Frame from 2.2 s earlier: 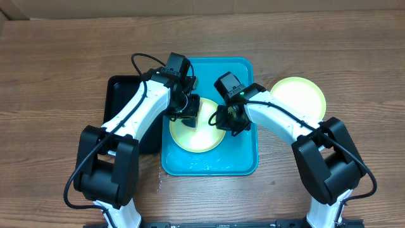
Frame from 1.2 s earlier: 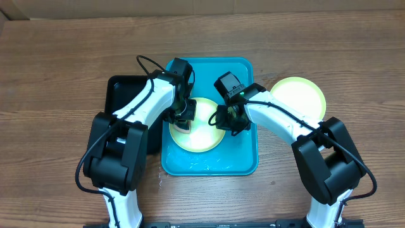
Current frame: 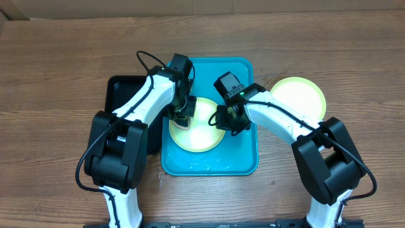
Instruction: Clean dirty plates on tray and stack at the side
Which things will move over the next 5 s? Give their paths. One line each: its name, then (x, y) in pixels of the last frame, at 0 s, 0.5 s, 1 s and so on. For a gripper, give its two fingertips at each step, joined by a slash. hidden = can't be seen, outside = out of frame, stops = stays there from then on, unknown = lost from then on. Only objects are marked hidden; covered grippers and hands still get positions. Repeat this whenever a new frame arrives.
green and pink sponge: (181, 121) (193, 127) (174, 111) (135, 113) (123, 117) stops
robot's left gripper: (185, 117)/(185, 117) (197, 127)/(197, 127) (171, 106)/(171, 106) (132, 108)/(132, 108) (124, 113)/(124, 113) (120, 116)/(123, 116) (122, 108)/(129, 107) (73, 104)/(108, 90) (70, 109)/(105, 93) stops
robot's right gripper: (226, 126)/(226, 126) (226, 126)/(226, 126) (226, 126)/(226, 126) (225, 127)/(225, 127) (225, 127)/(225, 127) (225, 127)/(225, 127) (225, 127)/(225, 127) (221, 126)/(230, 127) (219, 125)/(231, 127) (218, 123)/(228, 124) (223, 124)/(229, 125)

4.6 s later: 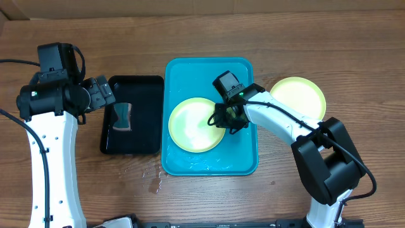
yellow-green plate: (197, 125) (197, 124) (197, 124) (197, 124) (197, 124) (198, 120) (198, 115) (198, 109) (197, 104) (197, 99) (201, 85)
robot's right gripper: (219, 123)/(228, 124) (223, 124)/(229, 125) (225, 124)/(227, 125) (226, 125)/(227, 125) (225, 124)/(226, 124) (227, 122)/(228, 122) (228, 122)/(228, 122) (230, 113)/(230, 113) (224, 108)/(224, 108) (227, 103)/(227, 103) (230, 90)/(230, 90)

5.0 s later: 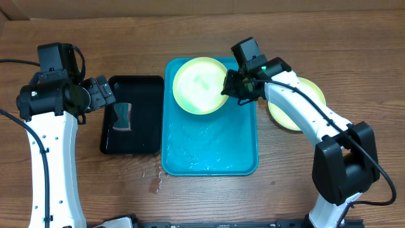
yellow-green plate: (201, 85) (173, 94) (155, 93) (139, 89) (126, 84) (125, 72) (128, 62) (122, 63) (120, 67) stops
robot's right gripper: (230, 90)/(230, 90) (206, 95)/(206, 95) (184, 108)/(184, 108) (173, 96)/(174, 96) (163, 79)/(163, 79) (158, 65)/(158, 65) (157, 59)/(157, 59) (149, 62)/(149, 62) stops

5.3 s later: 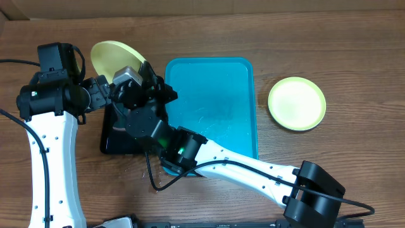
yellow-green plate: (120, 68) (147, 92) (178, 79) (251, 73) (299, 88) (297, 99) (297, 102) stops
robot's right gripper: (150, 66)/(150, 66) (179, 85)/(179, 85) (214, 78)/(215, 78) (289, 83)/(289, 83) (330, 101)/(331, 101) (325, 115)/(325, 115) (324, 116)/(324, 117) (314, 120)/(324, 130) (294, 105)/(321, 119) stops

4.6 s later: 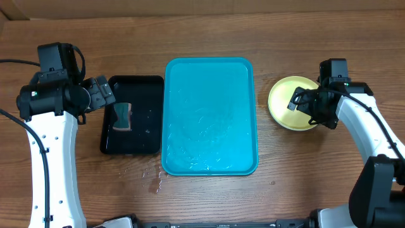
robot's right gripper: (291, 106)/(319, 118) (292, 106)/(319, 118) (294, 101)/(322, 114) (314, 85)/(346, 99) (333, 100)/(368, 112) (350, 138)/(389, 146) (344, 164)/(381, 165) (372, 148)/outside (335, 132)/(373, 121) (296, 126)/(332, 117) (283, 133)/(316, 125)

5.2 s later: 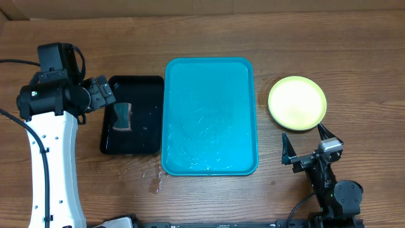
robot's left gripper: (70, 109)/(105, 93) (70, 109)/(105, 93) (70, 109)/(105, 93) (70, 109)/(105, 93) (70, 109)/(105, 93) (70, 109)/(105, 93) (95, 101)/(131, 92) (105, 98)/(142, 92) (104, 104)/(142, 98) (113, 116)/(148, 110) (100, 95)/(140, 91)

